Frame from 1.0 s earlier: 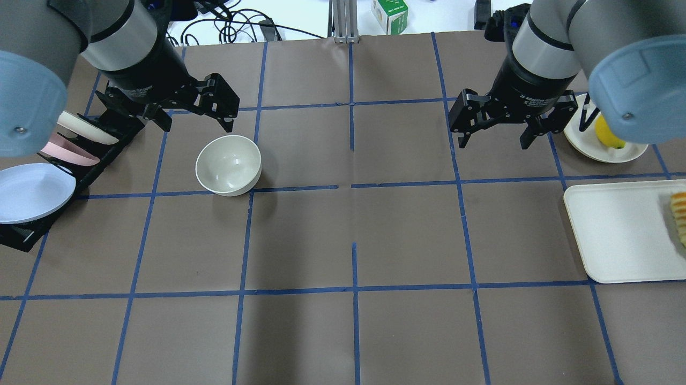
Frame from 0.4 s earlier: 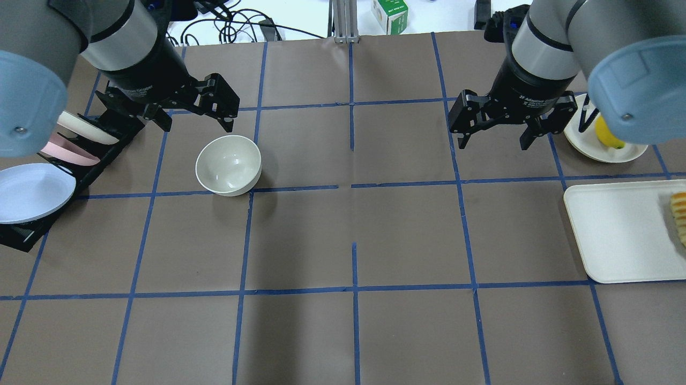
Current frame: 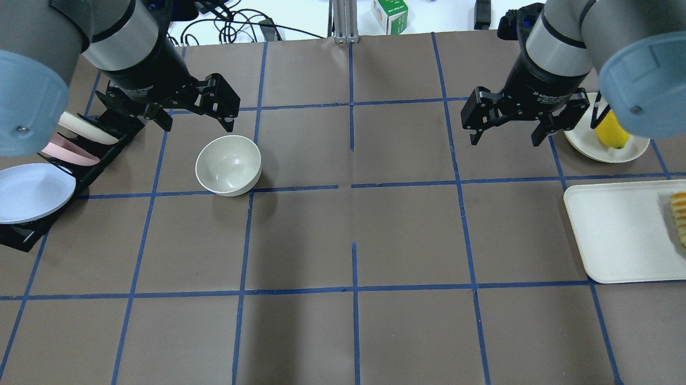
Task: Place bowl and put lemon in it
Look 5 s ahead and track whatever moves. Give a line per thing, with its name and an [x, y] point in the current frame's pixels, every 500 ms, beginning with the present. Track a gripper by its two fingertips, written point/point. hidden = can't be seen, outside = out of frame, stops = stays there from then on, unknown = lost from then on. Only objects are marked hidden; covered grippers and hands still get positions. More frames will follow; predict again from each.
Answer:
white bowl: [228, 166] [228, 166] [228, 166] [228, 166] [228, 166] [230, 163] [234, 158] [265, 155] [336, 162] [348, 172] [348, 172]
yellow lemon: [612, 130] [612, 130] [612, 130] [612, 130] [612, 130] [613, 131] [614, 131] [617, 130] [618, 120] [588, 106] [525, 103]
robot's left gripper: [174, 126]/[230, 126] [180, 129]/[234, 129] [177, 146]/[221, 143] [174, 162]/[211, 161] [182, 172]/[208, 171] [200, 170]/[200, 170] [203, 161]/[203, 161] [253, 157]/[253, 157] [308, 170]/[308, 170] [319, 180]/[319, 180] [294, 164]/[320, 159]
robot's right gripper: [475, 141]/[532, 142] [517, 130]/[572, 135] [578, 115]/[629, 117] [605, 111]/[650, 107] [616, 118]/[656, 113] [601, 129]/[639, 127] [597, 132]/[633, 131] [603, 131]/[630, 131] [607, 122]/[635, 122] [573, 105]/[605, 106] [506, 102]/[539, 105]

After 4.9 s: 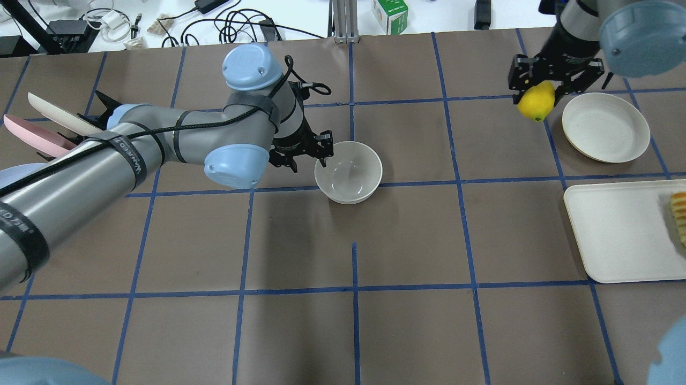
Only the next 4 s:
yellow lemon: [536, 101] [460, 118] [405, 144] [379, 154] [352, 165] [349, 170] [348, 174] stops
robot's left gripper: [299, 168]/[321, 164] [253, 143]/[302, 140] [224, 137]/[280, 134] [162, 118]/[218, 113] [149, 116]/[205, 110] stops
robot's right gripper: [517, 101]/[550, 104] [441, 119]/[474, 121] [383, 146]/[414, 149] [346, 154]/[375, 157] [335, 166]/[363, 169] [334, 175]/[361, 177] [330, 173]/[368, 176] [343, 154]/[385, 159] [398, 123]/[446, 132]

